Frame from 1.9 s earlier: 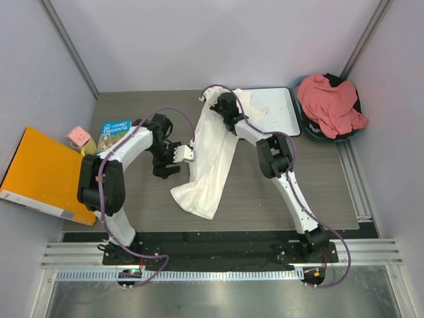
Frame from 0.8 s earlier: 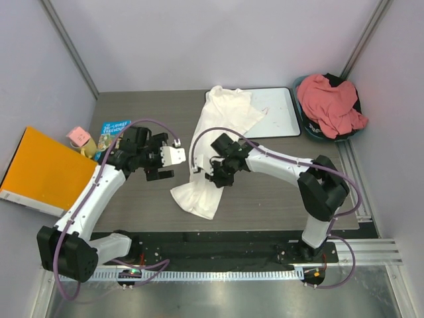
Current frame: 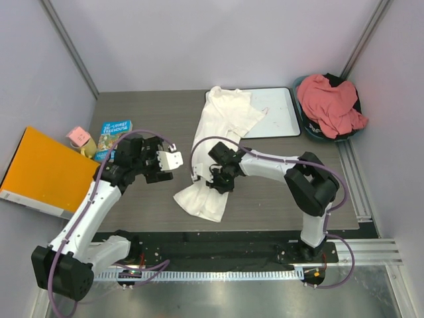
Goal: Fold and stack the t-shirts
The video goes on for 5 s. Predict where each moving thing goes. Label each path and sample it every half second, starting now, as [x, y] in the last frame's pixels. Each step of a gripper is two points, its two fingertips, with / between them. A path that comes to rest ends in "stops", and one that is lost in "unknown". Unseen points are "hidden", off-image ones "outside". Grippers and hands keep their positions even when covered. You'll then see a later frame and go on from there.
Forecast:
white t-shirt: [217, 151] [223, 158] [223, 158] [223, 158] [223, 158] [223, 158] [224, 153] [225, 141] [225, 139] [226, 134] [226, 134]
robot's left gripper: [157, 145]/[164, 170] [175, 163]/[174, 188] [191, 198]/[179, 218] [201, 207]/[186, 226] [204, 208]/[189, 227] [196, 219]/[196, 219] [202, 203]/[202, 203] [204, 181]/[204, 182] [206, 160]/[206, 160] [212, 134]/[212, 139] [201, 117]/[204, 138]
robot's right gripper: [221, 192]/[221, 192] [243, 203]/[243, 197] [261, 221]/[252, 203] [252, 225]/[242, 210] [244, 228]/[236, 217] [240, 225]/[239, 224] [232, 211]/[232, 211] [237, 184]/[237, 184] [238, 160]/[238, 160] [238, 141]/[239, 136] [248, 133]/[252, 120]

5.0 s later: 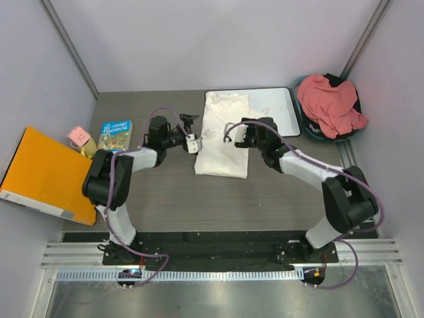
white t-shirt: [226, 134] [226, 134] [226, 134] [227, 133] [220, 143] [214, 173] [213, 175] [216, 172] [215, 169] [213, 166] [213, 166]
robot's left gripper: [201, 117]/[203, 138] [209, 167]/[201, 185] [212, 164]/[204, 182] [209, 165]/[205, 171] [200, 181]/[200, 181] [191, 206]/[191, 206] [197, 181]/[197, 181] [199, 162]/[198, 162] [196, 145]/[195, 153] [192, 107]/[197, 122] [203, 140]/[202, 153]
robot's right gripper: [248, 134]/[252, 120] [245, 184]/[242, 169] [242, 184]/[240, 169] [241, 178]/[240, 170] [239, 180]/[239, 180] [238, 192]/[238, 192] [237, 171]/[237, 171] [234, 147]/[234, 147] [234, 146]/[235, 131] [242, 140]/[252, 125] [242, 166]/[254, 162]

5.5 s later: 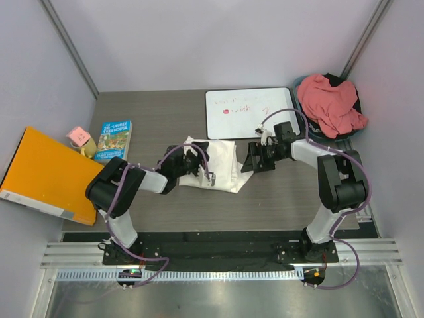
white t-shirt: [213, 166] [213, 166] [211, 166] [224, 166] [237, 166] [260, 170] [292, 176] [315, 179] [320, 178] stops
robot's left gripper: [209, 144]/[206, 157] [209, 144]/[207, 158] [209, 145]/[207, 158] [208, 144]/[207, 156] [202, 136]/[203, 147] [194, 133]/[194, 143] [193, 135]/[193, 145] [195, 131]/[194, 141] [195, 131]/[194, 142] [196, 131]/[194, 143] [188, 105]/[197, 129]
robot's right gripper: [242, 171]/[254, 171] [240, 169]/[251, 172] [224, 168]/[234, 171] [222, 169]/[222, 169] [240, 168]/[240, 167] [282, 170]/[283, 170] [313, 179]/[314, 179] [335, 182]/[336, 181] [343, 180]/[344, 180] [345, 173]/[369, 166] [314, 138]/[339, 132]

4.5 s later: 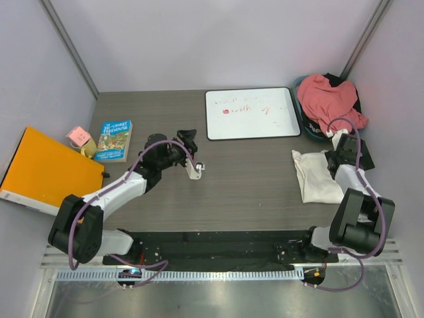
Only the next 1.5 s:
robot's left gripper: [196, 131]/[194, 143] [187, 103]/[197, 128] [182, 119]/[193, 142] [182, 119]/[193, 142]
robot's right gripper: [346, 172]/[370, 165] [311, 139]/[336, 133] [306, 170]/[327, 164] [302, 177]/[323, 171]

